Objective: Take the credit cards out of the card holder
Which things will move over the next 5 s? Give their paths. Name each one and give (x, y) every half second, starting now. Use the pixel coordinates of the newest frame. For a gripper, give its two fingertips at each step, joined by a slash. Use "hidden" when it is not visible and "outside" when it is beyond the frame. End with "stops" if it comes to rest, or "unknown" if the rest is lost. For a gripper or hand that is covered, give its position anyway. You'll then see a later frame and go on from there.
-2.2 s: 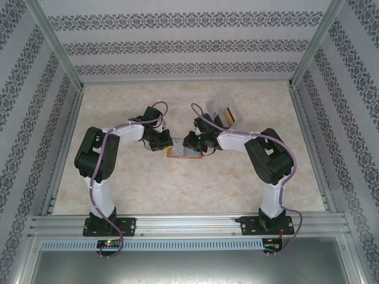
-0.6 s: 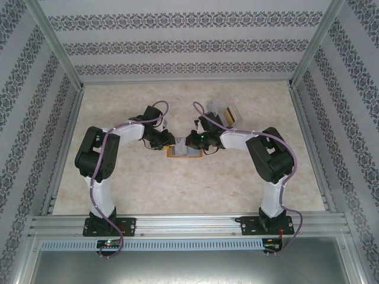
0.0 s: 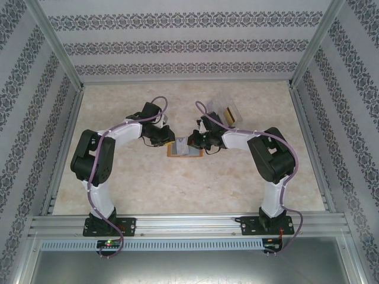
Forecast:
white credit card: (182, 146) (182, 143) (185, 141) (188, 138) (198, 127) (209, 111) (213, 106) (213, 106) (213, 108) (213, 108) hidden
robot's left gripper: (173, 142)/(175, 141) (176, 147)/(176, 146) (176, 147)/(176, 146) (175, 146)/(177, 145) (153, 130)/(167, 126) (130, 131)/(151, 126) (129, 131)/(149, 128) (132, 134)/(152, 130) (134, 136)/(154, 132) stops
robot's right gripper: (187, 143)/(187, 143) (183, 140)/(184, 140) (180, 141)/(183, 142) (185, 141)/(186, 141) (210, 123)/(211, 123) (215, 103)/(215, 103) (212, 99)/(212, 99) (214, 103)/(215, 103) (215, 104)/(215, 104) (213, 104)/(216, 103) (204, 107)/(214, 105)

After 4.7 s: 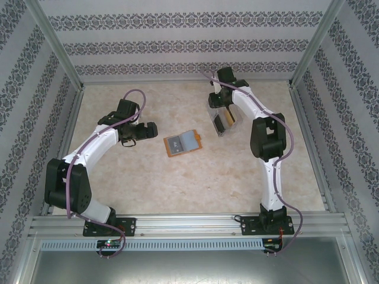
robot's left gripper: (134, 136)/(154, 132) (134, 136)/(152, 129) (132, 139)/(148, 129) (142, 141)/(155, 131) (158, 140)/(164, 135) (169, 143)/(174, 140) (171, 143)/(175, 140) stops
robot's right gripper: (212, 103)/(217, 101) (191, 122)/(202, 120) (175, 148)/(185, 146) (178, 146)/(186, 144) (181, 146)/(187, 145) stops

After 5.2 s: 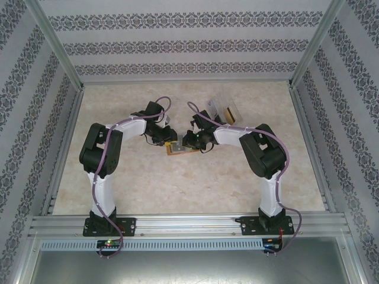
robot's left gripper: (173, 143)/(177, 141) (174, 142)/(175, 141) (171, 142)/(176, 141) (183, 142)/(191, 138) (171, 142)/(182, 135) (174, 143)/(181, 139) (176, 144)/(181, 141) (177, 143)/(181, 141) (179, 142)/(181, 141) stops
robot's right gripper: (183, 145)/(185, 145) (184, 144)/(189, 145) (193, 138)/(203, 140) (201, 138)/(211, 141) (188, 141)/(194, 142) (184, 145)/(188, 146) (186, 146)/(189, 147) stops

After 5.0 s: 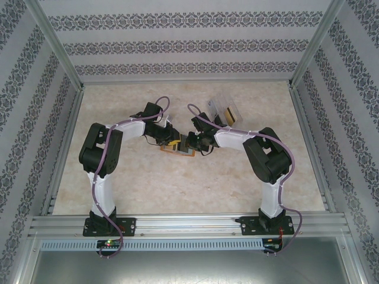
black credit card: (182, 143) (179, 142) (169, 131) (174, 120) (178, 116) (185, 121) (212, 120) (218, 121) stops
robot's left gripper: (180, 141)/(182, 140) (180, 141)/(180, 141) (165, 129)/(165, 129) (170, 120)/(170, 120) (174, 115)/(174, 115) (155, 128)/(164, 120) (127, 132)/(146, 125) (125, 133)/(145, 127) (127, 133)/(146, 127) stops
robot's right gripper: (187, 145)/(190, 146) (187, 145)/(190, 146) (187, 144)/(192, 146) (179, 118)/(187, 123) (178, 115)/(180, 117) (185, 121)/(185, 121) (215, 120)/(215, 120) (218, 122)/(219, 122) (219, 122)/(219, 122) (219, 121)/(221, 121) (216, 118)/(225, 117)

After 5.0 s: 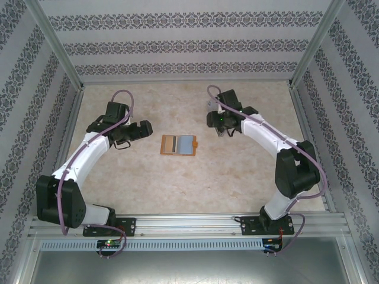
orange card holder: (178, 145) (178, 145) (178, 145) (187, 150) stops
gold credit card with black stripe: (171, 144) (171, 144) (171, 144) (179, 149) stops
robot's left gripper: (130, 136)/(149, 130) (130, 137)/(149, 131) (133, 139)/(151, 133) (148, 142)/(161, 136) (169, 148)/(176, 145) (173, 147)/(177, 145) (173, 149)/(176, 147) stops
robot's right gripper: (210, 120)/(220, 119) (167, 143)/(176, 143) (170, 139)/(179, 141) (179, 147)/(188, 148) (183, 148)/(188, 149) (184, 148)/(186, 149) stops

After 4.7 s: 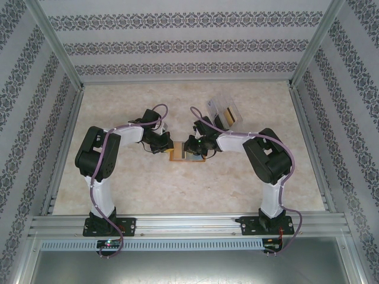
gold credit card with black stripe: (179, 150) (181, 151) (184, 150) (183, 150) (186, 149) (192, 141) (189, 127) (187, 122) (189, 120) (199, 118) (223, 114)
robot's left gripper: (174, 149)/(174, 149) (174, 149)/(174, 149) (173, 149)/(174, 149) (173, 149)/(174, 149) (172, 149)/(173, 148) (169, 135)/(179, 130) (182, 129)/(186, 124) (185, 122)/(186, 122) (186, 121)/(186, 121) (176, 128)/(181, 121) (147, 130)/(161, 120)
robot's right gripper: (183, 150)/(185, 150) (187, 150)/(187, 150) (186, 148)/(190, 150) (185, 149)/(188, 150) (192, 148)/(192, 148) (196, 138)/(196, 138) (192, 125)/(193, 125) (192, 120)/(192, 122) (190, 119)/(190, 120) (202, 116)/(202, 116) (227, 107)/(228, 107)

